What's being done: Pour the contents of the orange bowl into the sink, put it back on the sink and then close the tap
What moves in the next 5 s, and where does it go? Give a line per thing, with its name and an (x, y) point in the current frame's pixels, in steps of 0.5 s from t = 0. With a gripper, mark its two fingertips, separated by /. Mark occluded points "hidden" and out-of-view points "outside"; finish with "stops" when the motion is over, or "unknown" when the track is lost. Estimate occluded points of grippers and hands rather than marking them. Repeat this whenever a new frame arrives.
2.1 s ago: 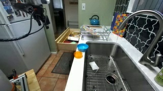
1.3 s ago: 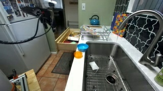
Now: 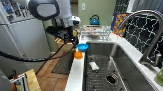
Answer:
orange bowl: (78, 55) (78, 55) (78, 55) (79, 55) (80, 55) (86, 54) (96, 52) (103, 52) (108, 51) (112, 46) (112, 47)
gripper: (75, 48)/(66, 44) (81, 55)/(73, 51) (85, 58)/(77, 54) (84, 59)/(80, 56) (82, 58)/(82, 57) (85, 56)/(85, 56) (102, 53)/(101, 53) (109, 51)/(108, 51) (113, 47)/(112, 48) (116, 41)/(115, 42) (115, 41)/(115, 42)

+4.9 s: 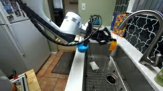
orange bowl: (113, 45) (106, 53) (97, 56) (84, 56) (77, 55) (76, 54) (78, 57) stops
gripper: (116, 40)/(115, 41) (110, 49)/(110, 50) (102, 54)/(102, 55) (90, 58)/(89, 57) (78, 57)/(77, 56) (81, 58)/(80, 57) (82, 60)/(81, 59) (87, 58)/(81, 54) (90, 57)/(82, 52) (111, 50)/(101, 46) (137, 51)/(124, 46)

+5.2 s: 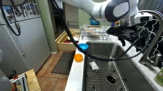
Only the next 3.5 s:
gripper: (138, 51)/(125, 46) (151, 54)/(136, 48) (159, 58)/(143, 52) (160, 58)/(144, 52) (158, 57)/(142, 52) (157, 56)/(140, 50) (146, 54)/(127, 48) (126, 47)/(113, 40)

